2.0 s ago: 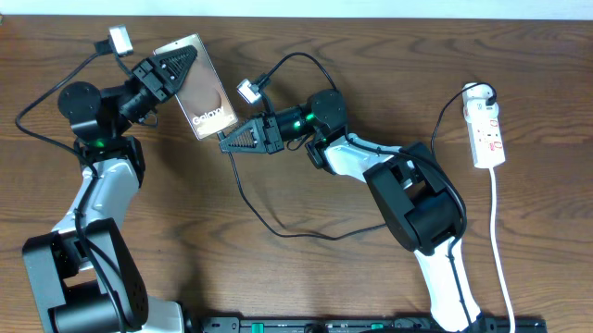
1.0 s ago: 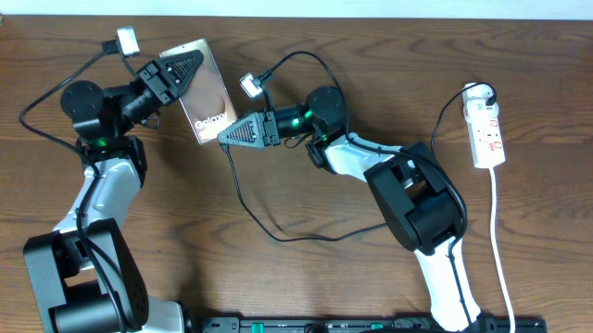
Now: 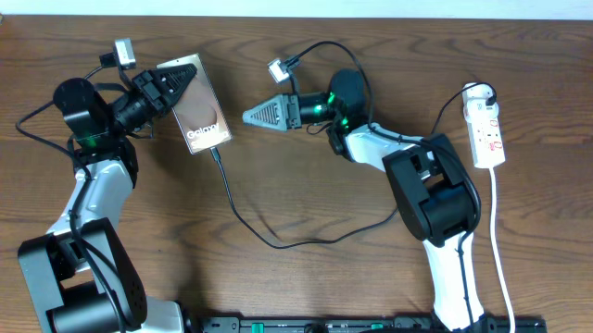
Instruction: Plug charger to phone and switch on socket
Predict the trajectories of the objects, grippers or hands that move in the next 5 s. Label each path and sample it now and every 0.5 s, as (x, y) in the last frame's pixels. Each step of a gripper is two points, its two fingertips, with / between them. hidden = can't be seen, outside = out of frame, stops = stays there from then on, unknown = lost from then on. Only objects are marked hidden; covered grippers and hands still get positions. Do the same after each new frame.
Galaxy smartphone: (195, 104) (196, 110) (198, 116) (203, 130) (212, 150) (214, 157) (216, 163) stops
black charger cable: (370, 228) (372, 228) (374, 228) (379, 231) (384, 240) (386, 242) stops
robot's left gripper: (193, 68)/(193, 68) (199, 82)/(199, 81) (199, 81)/(199, 81) (200, 100)/(200, 99) (212, 122)/(213, 122) (211, 133)/(212, 133) (211, 141)/(212, 140) (210, 142)/(210, 141) stops
robot's right gripper: (246, 117)/(246, 116) (267, 101)/(270, 106) (276, 96)/(291, 109) (289, 76)/(317, 80) (283, 84)/(316, 85) (283, 87)/(315, 88) (278, 90)/(311, 91) stops

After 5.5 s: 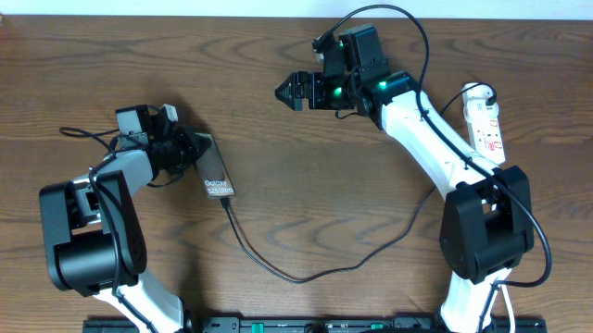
robot's left gripper: (205, 143)/(206, 142) (204, 143)/(206, 142) (201, 145)/(206, 141) (199, 147)/(208, 139) (199, 147)/(209, 139) (199, 148)/(209, 139) (197, 149)/(208, 140) (193, 151)/(204, 141) (188, 153)/(200, 143) stops

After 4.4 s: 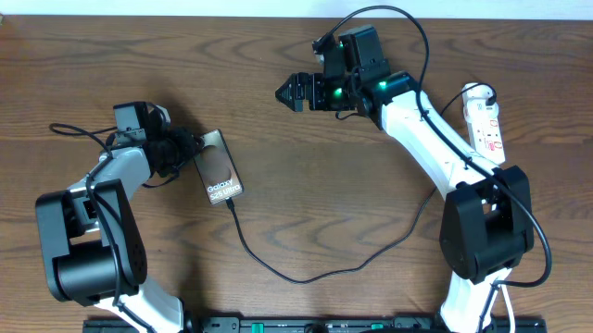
robot's left gripper: (188, 153)/(200, 143) (187, 153)/(202, 141) (184, 154)/(207, 136) (186, 109)/(213, 99) (179, 98)/(210, 95) (179, 99)/(211, 96) (180, 102)/(212, 99) (182, 106)/(212, 102) stops
robot's right gripper: (279, 95)/(312, 96) (279, 95)/(312, 96) (279, 95)/(312, 96) (294, 101)/(329, 106) (413, 60)/(456, 79) (528, 83)/(573, 115) (522, 114)/(551, 134) (495, 113)/(524, 121) (479, 105)/(509, 110) (481, 106)/(513, 114) (471, 115)/(501, 124)

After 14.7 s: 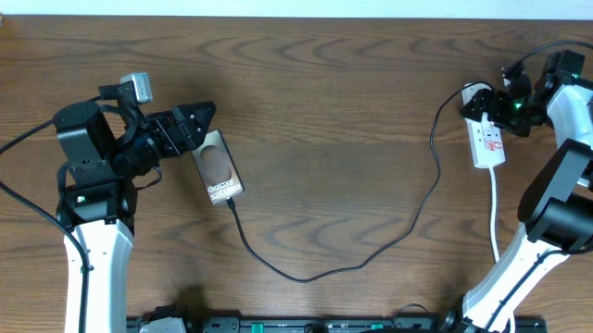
robot's left gripper: (183, 110)/(213, 105) (183, 111)/(213, 105) (184, 113)/(214, 107) (184, 113)/(214, 107) (184, 113)/(214, 107) (184, 113)/(214, 107) (184, 113)/(214, 107) (184, 113)/(214, 107) (184, 113)/(214, 107) (184, 113)/(214, 107) (179, 125)/(211, 117)
robot's right gripper: (462, 112)/(494, 123) (462, 111)/(493, 122) (461, 109)/(491, 121) (461, 109)/(491, 121) (461, 108)/(491, 120) (459, 109)/(490, 121) (461, 110)/(491, 124) (501, 111)/(542, 128) (516, 111)/(560, 133) stops

